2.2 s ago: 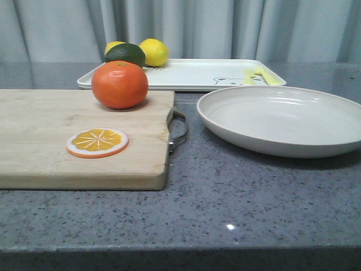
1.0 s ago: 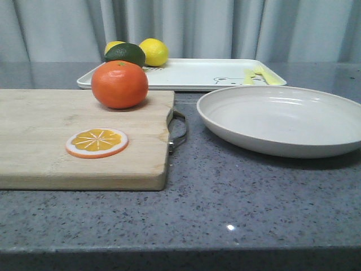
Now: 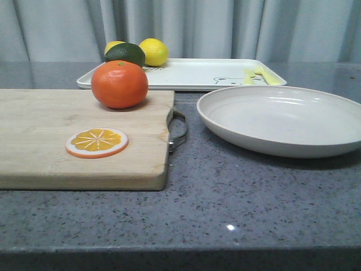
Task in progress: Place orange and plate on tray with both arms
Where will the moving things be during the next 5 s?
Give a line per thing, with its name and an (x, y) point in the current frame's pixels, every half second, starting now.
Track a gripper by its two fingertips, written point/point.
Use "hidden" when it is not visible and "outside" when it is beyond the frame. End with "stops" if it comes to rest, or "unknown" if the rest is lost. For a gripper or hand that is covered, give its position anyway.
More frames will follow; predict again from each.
whole orange: (120, 85) (120, 85) (120, 85) (120, 85) (120, 85) (120, 85) (122, 85) (123, 85) (158, 74) (217, 54) (259, 97)
robot's left gripper: outside outside outside outside outside (110, 31)/(147, 23) (115, 67)/(152, 61) (112, 90)/(149, 86) (122, 74)/(156, 68) (204, 62)/(245, 52) (246, 100)/(288, 95)

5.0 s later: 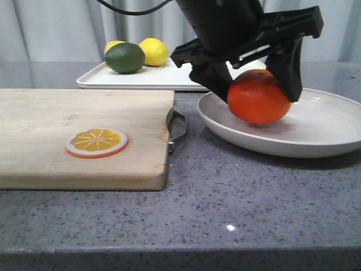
whole orange: (259, 97) (259, 103) (259, 103) (259, 103) (259, 103) (259, 103) (259, 103) (259, 103) (259, 103) (257, 105) (245, 95)
round white plate: (285, 121) (285, 121) (285, 121) (285, 121) (285, 121) (285, 121) (285, 121) (285, 121) (285, 121) (284, 123) (273, 112)
robot's left gripper: (246, 100)/(288, 95) (242, 99)/(291, 94) (247, 70)/(295, 64) (250, 6)/(257, 4) outside outside outside stops
robot's right gripper: outside outside outside outside outside outside outside outside (344, 100)/outside (341, 116)/outside (345, 112)/(352, 113)

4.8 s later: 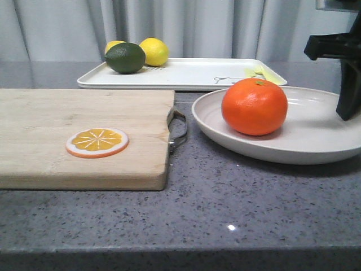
whole orange: (254, 107) (230, 76) (205, 46) (184, 24) (179, 38) (173, 52) (169, 61) stops
round white plate: (283, 125) (259, 92) (235, 60) (214, 36) (206, 49) (198, 61) (193, 69) stops
robot's right gripper: (344, 112)/(351, 113) (360, 103)/outside (317, 39)/(319, 40) (261, 34)/(263, 35) (244, 60)/(246, 61) (239, 62)/(241, 63) (234, 57)/(245, 62) (257, 1)/(257, 1) outside outside outside

